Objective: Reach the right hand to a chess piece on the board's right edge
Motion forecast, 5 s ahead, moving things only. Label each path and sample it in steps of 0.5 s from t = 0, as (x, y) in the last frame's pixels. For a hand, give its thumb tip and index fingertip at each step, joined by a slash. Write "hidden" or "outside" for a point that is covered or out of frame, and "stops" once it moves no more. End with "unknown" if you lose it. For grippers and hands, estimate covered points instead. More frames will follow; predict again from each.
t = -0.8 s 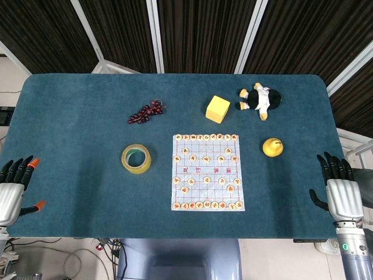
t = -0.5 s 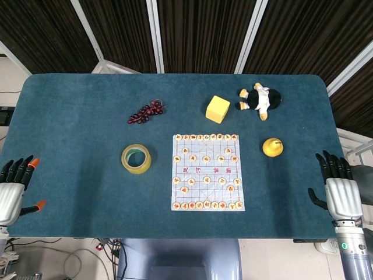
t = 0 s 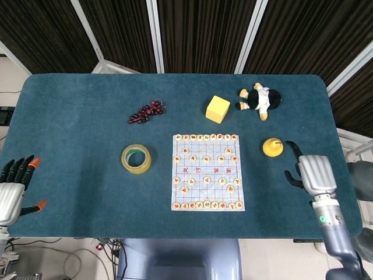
round wooden chess piece with red character: (237, 181) (237, 181) (237, 181) (237, 181) (237, 181) (237, 181) (237, 182) (236, 180) (237, 174) stops
right robot hand: (286, 171)/(287, 142) (256, 175)/(256, 157) (237, 179)/(235, 170) (238, 183)/(237, 171) (240, 185)/(238, 174) (238, 186)/(238, 175) (238, 187)/(238, 177) (237, 184)/(237, 175) (237, 179)/(237, 170) stops

